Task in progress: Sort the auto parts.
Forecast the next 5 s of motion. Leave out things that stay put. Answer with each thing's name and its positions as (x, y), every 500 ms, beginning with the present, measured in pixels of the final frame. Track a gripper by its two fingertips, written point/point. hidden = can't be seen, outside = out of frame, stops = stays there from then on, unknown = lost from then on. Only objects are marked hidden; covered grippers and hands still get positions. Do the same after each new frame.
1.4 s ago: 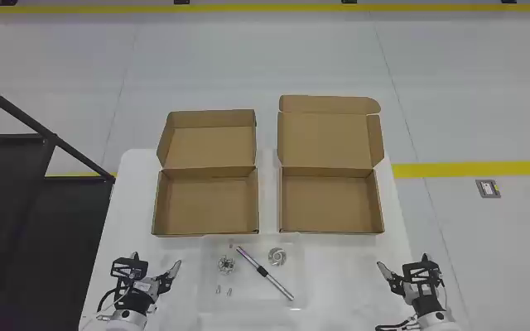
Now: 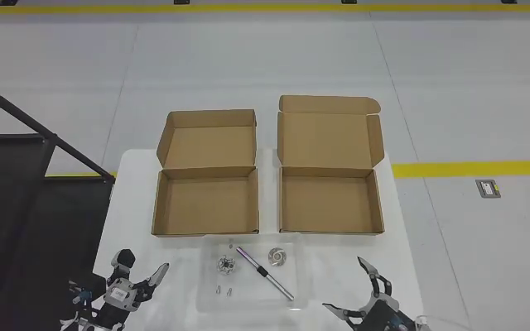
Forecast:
round metal flange: (277, 257) (277, 257) (277, 257) (277, 257) hidden hidden hidden hidden (251, 245) (273, 225) (295, 204)
robot's right gripper: (322, 307)/(361, 254) (298, 310)/(329, 246) (258, 325)/(255, 256) (266, 307)/(259, 250) (271, 288)/(266, 247) (276, 273)/(275, 242) (277, 264)/(277, 245) (258, 258)/(257, 252) (252, 250)/(252, 244) (290, 182)/(293, 177) (303, 194)/(306, 191)

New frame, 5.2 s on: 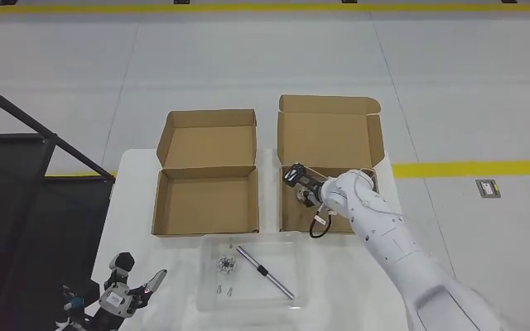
metal shaft with black band: (265, 272) (265, 272) (265, 272) (265, 272) (265, 272) (265, 272) hidden hidden (262, 261) (267, 252) (298, 206)
robot's right gripper: (300, 199)/(310, 187) (275, 199)/(299, 163) (257, 248)/(278, 197) (246, 271)/(264, 218) (242, 290)/(256, 250) (253, 286)/(265, 254) (256, 279)/(263, 262) (260, 272)/(261, 269) (260, 261)/(262, 257) (263, 251)/(265, 247) (292, 206)/(294, 203)

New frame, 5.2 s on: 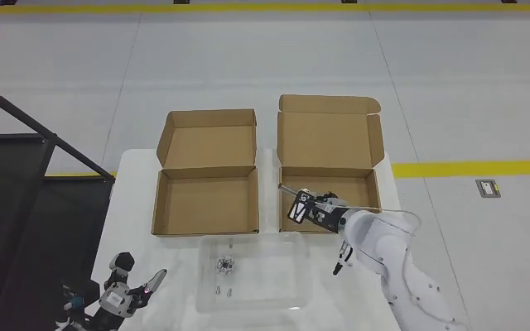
metal shaft with black band: (311, 201) (326, 197) (332, 200) stops
robot's left gripper: (123, 253)/(167, 273) (123, 253)/(167, 273) (123, 253)/(167, 273) (123, 253)/(167, 273) (123, 253)/(167, 273) (163, 239)/(208, 276) (200, 241)/(237, 289) (206, 241)/(241, 284) (215, 251)/(243, 293) (216, 247)/(244, 283) (226, 251)/(238, 267)
robot's right gripper: (307, 201)/(308, 198) (323, 198)/(324, 195) (328, 199)/(329, 196) (324, 201)/(335, 188) (300, 217)/(321, 178) (295, 269)/(306, 210) (328, 282)/(349, 228) stops

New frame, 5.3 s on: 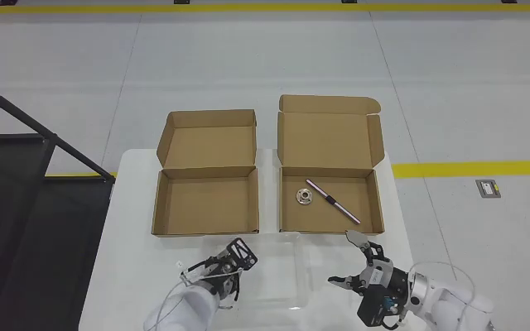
cylindrical metal coupling: (226, 261) (218, 239) (214, 234) (205, 213) (198, 196) (200, 200) stops
robot's left gripper: (227, 251)/(240, 268) (207, 226)/(228, 243) (203, 220)/(223, 237) (182, 184)/(203, 189) (189, 185)/(207, 189) (183, 188)/(215, 197) (184, 182)/(231, 198) (226, 245)/(249, 304) (223, 250)/(244, 307) (233, 272)/(242, 302) (231, 278)/(237, 305)

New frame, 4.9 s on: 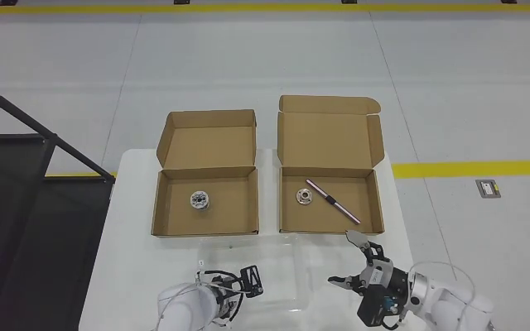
robot's left gripper: (229, 275)/(237, 309) (232, 277)/(236, 311) (233, 278)/(236, 311) (231, 278)/(233, 311) (228, 279)/(230, 313) (230, 277)/(231, 311) (230, 279)/(231, 313) (230, 281)/(232, 307) (233, 282)/(235, 306) (234, 287)/(234, 304) (242, 289)/(242, 290)

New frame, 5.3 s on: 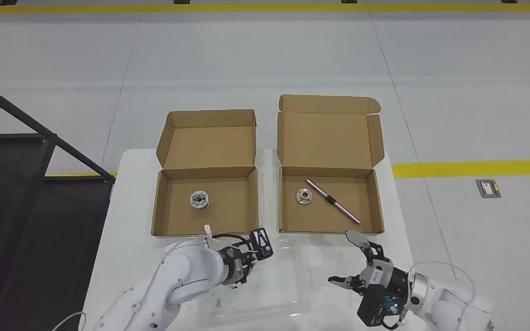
small metal bolt: hidden hidden (238, 216) hidden hidden hidden hidden hidden (235, 200) stops
robot's left gripper: (252, 265)/(252, 266) (247, 238)/(248, 239) (239, 216)/(240, 217) (216, 195)/(217, 195) (229, 196)/(234, 198) (230, 188)/(244, 194) (232, 203)/(251, 217) (217, 244)/(250, 281) (220, 248)/(252, 290) (223, 255)/(237, 307) (223, 253)/(233, 306)

